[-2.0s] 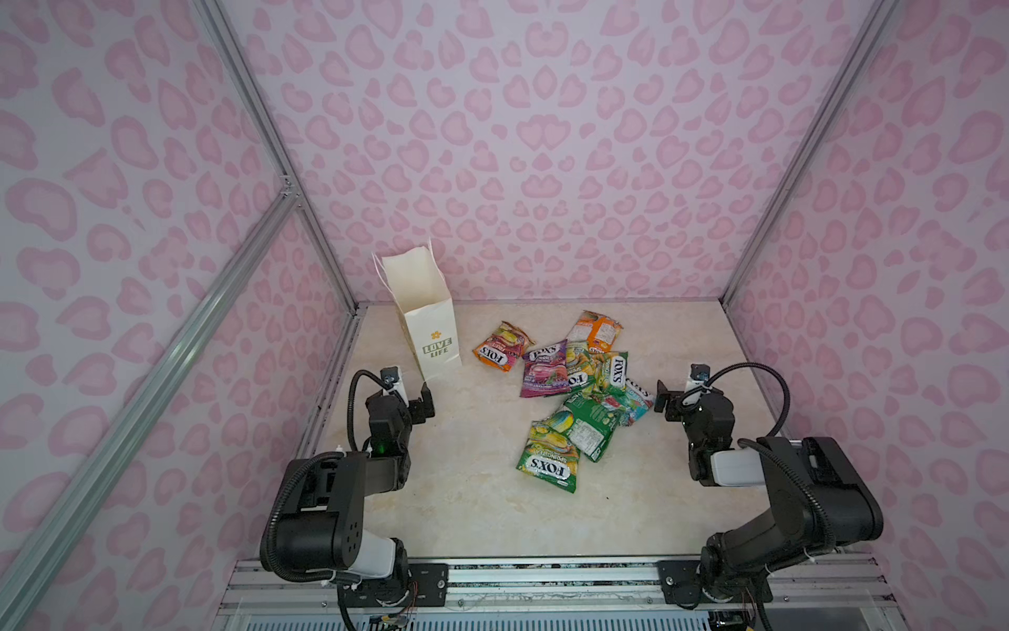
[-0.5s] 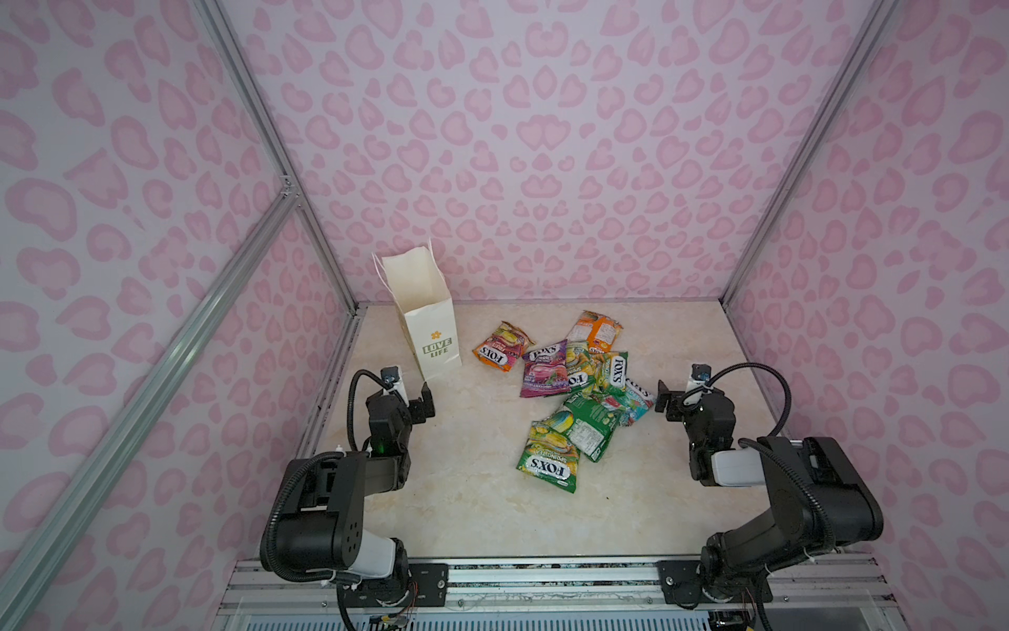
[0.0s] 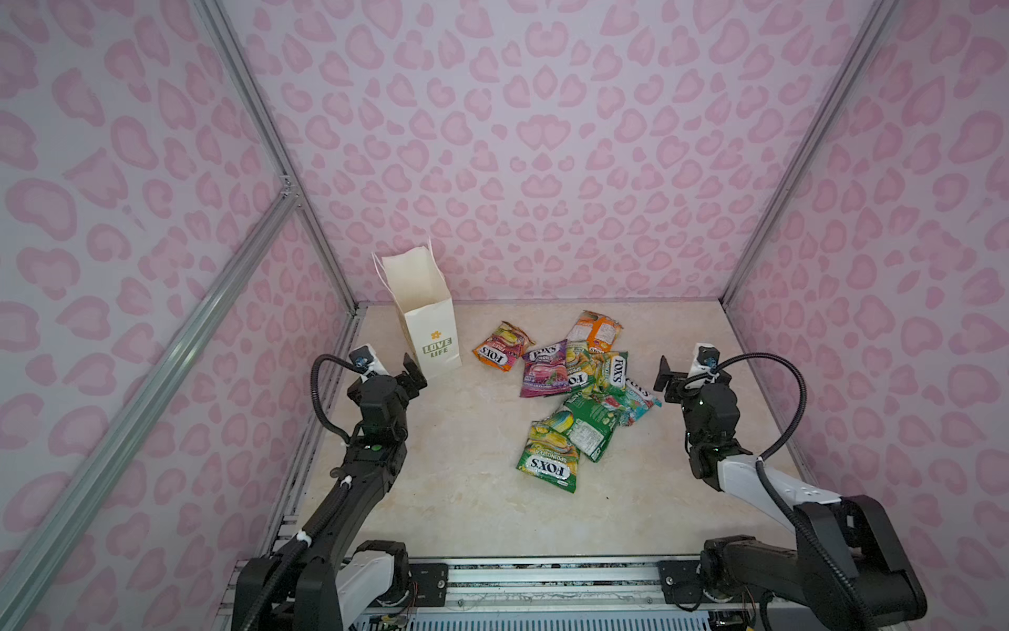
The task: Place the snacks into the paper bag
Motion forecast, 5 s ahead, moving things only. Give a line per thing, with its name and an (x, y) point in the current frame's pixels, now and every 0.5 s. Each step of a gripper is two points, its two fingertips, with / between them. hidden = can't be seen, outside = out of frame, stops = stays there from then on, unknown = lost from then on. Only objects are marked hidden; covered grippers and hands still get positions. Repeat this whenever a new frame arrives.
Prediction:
white paper bag: (424, 312) (424, 312) (424, 312) (424, 312) (425, 312) (433, 319) (450, 343) (466, 379) stops
robot's left gripper: (369, 374)/(409, 356) (390, 380)/(421, 354) (393, 340)/(427, 312) (387, 308)/(409, 290) (396, 308)/(404, 302) (402, 307)/(403, 306) (417, 348)/(419, 348) (435, 387)/(436, 386) (440, 384)/(441, 383) stops
robot's right gripper: (664, 359)/(708, 363) (696, 356)/(715, 382) (653, 358)/(679, 378) (640, 379)/(671, 392) (642, 387)/(673, 400) (641, 391)/(672, 405) (630, 393)/(663, 405) (617, 406)/(648, 419) (602, 426)/(629, 439) (597, 426)/(612, 435) (600, 427)/(605, 430)

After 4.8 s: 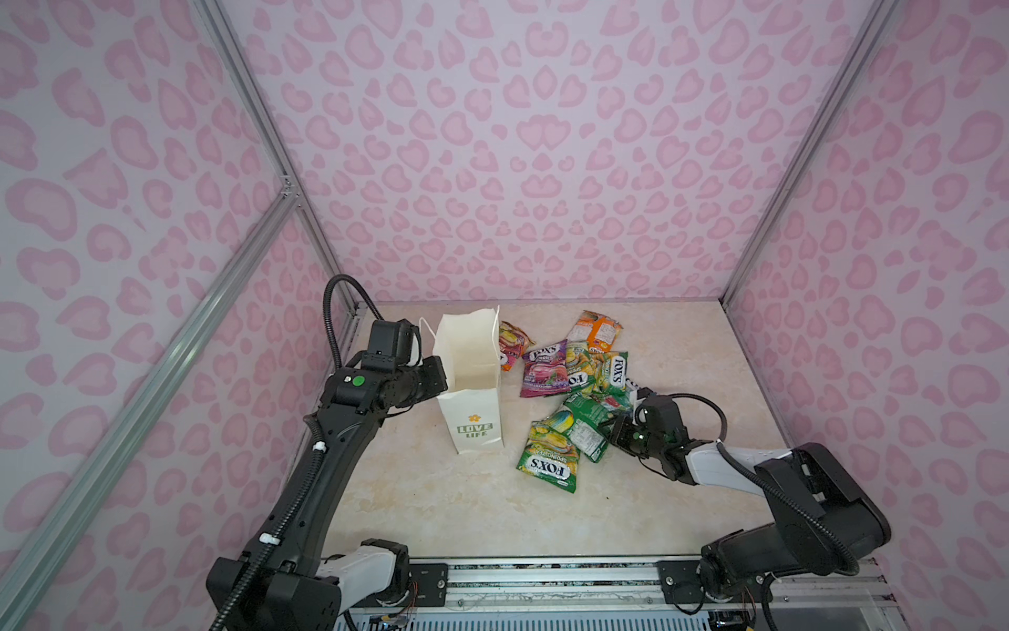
dark green snack packet: (587, 420) (595, 417) (607, 403) (599, 350) (544, 314) (491, 301) (478, 315) (490, 330) (489, 345) (485, 370) (482, 386)
robot's right gripper: (599, 428)/(608, 433) (608, 422)/(608, 422) (621, 405)/(622, 405) (618, 357)/(619, 357) (567, 314)/(568, 313) (505, 296)/(506, 296) (491, 324)/(493, 324) (506, 338)/(508, 338) (494, 339)/(495, 338) (472, 344)/(500, 336) (532, 350)/(572, 336)

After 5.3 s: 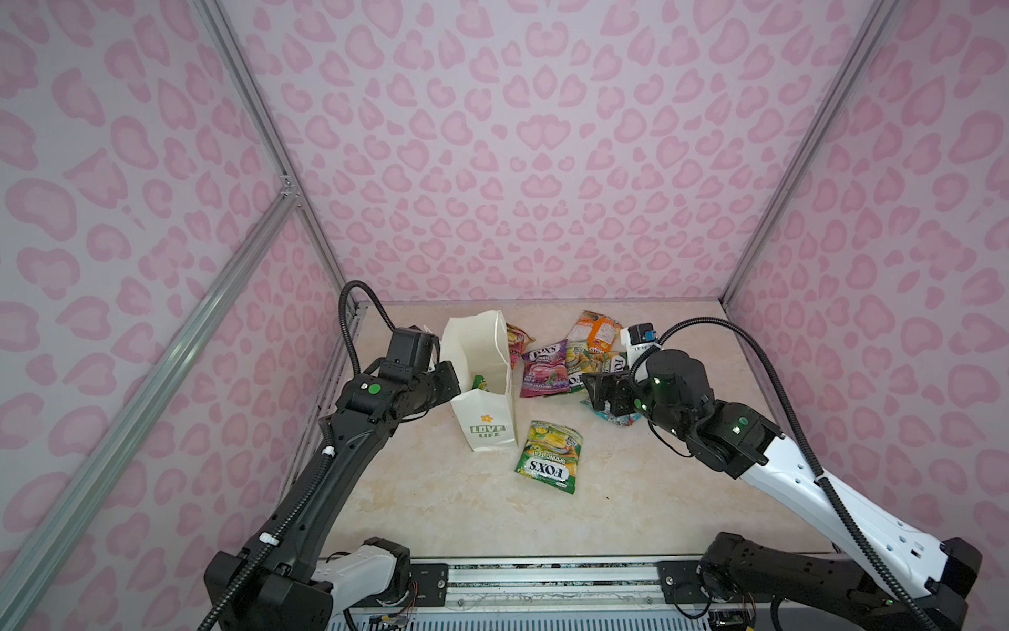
yellow-green Fox's candy packet: (550, 456) (550, 456) (550, 456) (545, 456) (549, 451) (566, 440) (598, 396) (600, 335) (561, 270) (500, 290) (497, 331)
robot's right gripper: (583, 377)/(621, 370) (578, 462)/(610, 461) (557, 475)/(581, 479) (548, 477)/(561, 482) (554, 475)/(557, 477) (566, 457)/(568, 457) (600, 416)/(601, 416) (609, 354)/(611, 354) (559, 300)/(561, 300) (501, 318)/(503, 317) (498, 355)/(500, 354)

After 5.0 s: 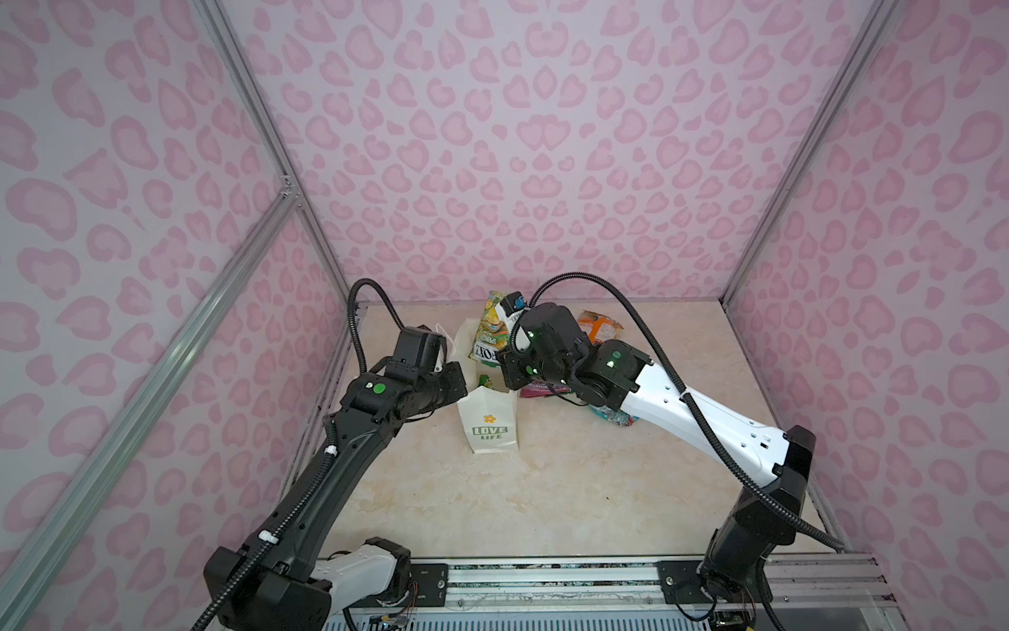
yellow-green Fox's candy packet: (497, 331) (498, 350) (494, 358) stops
robot's right gripper: (498, 355)/(500, 354) (502, 367)/(504, 366) (495, 372)/(502, 368) (482, 370)/(505, 358) (523, 350)/(557, 334) (626, 381)/(659, 389) (646, 399)/(666, 422) (641, 390)/(655, 414) (634, 382)/(645, 401) (626, 387)/(637, 399) (631, 388)/(634, 392)

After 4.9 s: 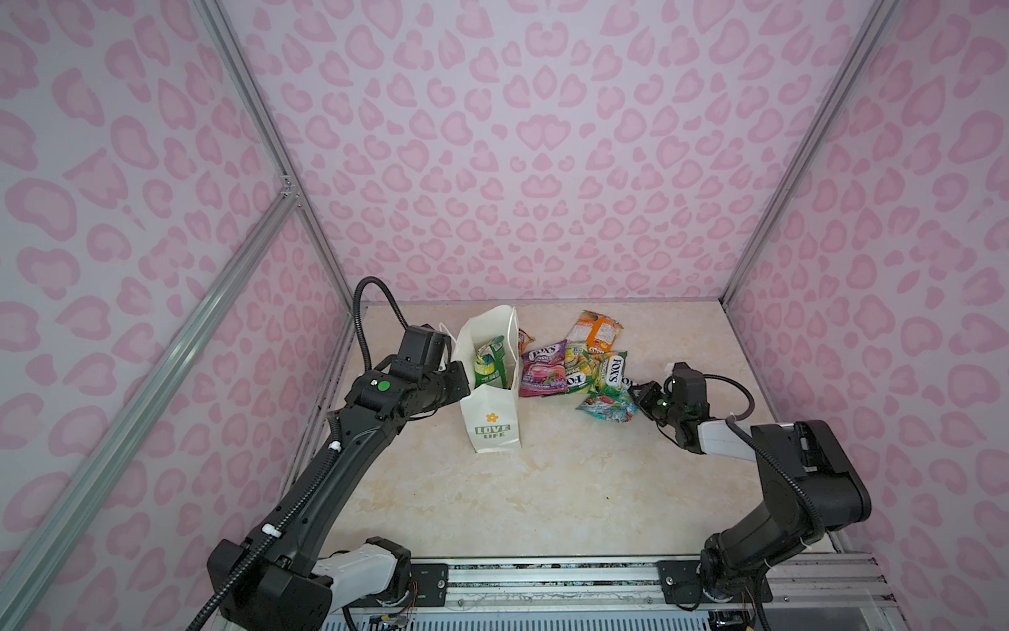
teal Fox's candy packet: (610, 399) (620, 396) (633, 389) (612, 357) (559, 315) (513, 322) (504, 343) (501, 346) (498, 349) (498, 353) (500, 358)
robot's right gripper: (629, 389)/(634, 394) (639, 387)/(643, 391) (656, 380)/(660, 382) (630, 346)/(636, 347) (574, 294)/(580, 294) (515, 297)/(522, 296) (512, 322)/(518, 321) (506, 328)/(512, 327) (501, 332)/(507, 331) (487, 333)/(507, 327) (494, 321)/(529, 311)

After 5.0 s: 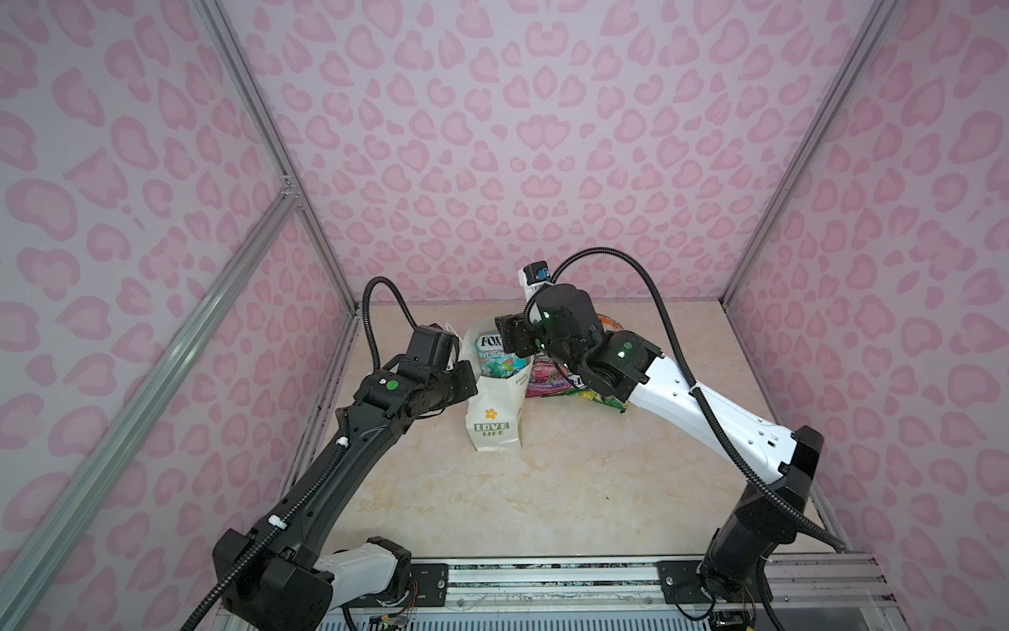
robot's right gripper: (497, 320)/(533, 310) (526, 322)/(561, 314) (533, 325)/(534, 324) (519, 330)/(536, 325) (559, 323)/(597, 315) (608, 362)/(642, 366) (587, 376)/(611, 383) (579, 377)/(596, 385) (577, 379)/(581, 381) (580, 373)/(581, 373) (597, 372)/(598, 372)

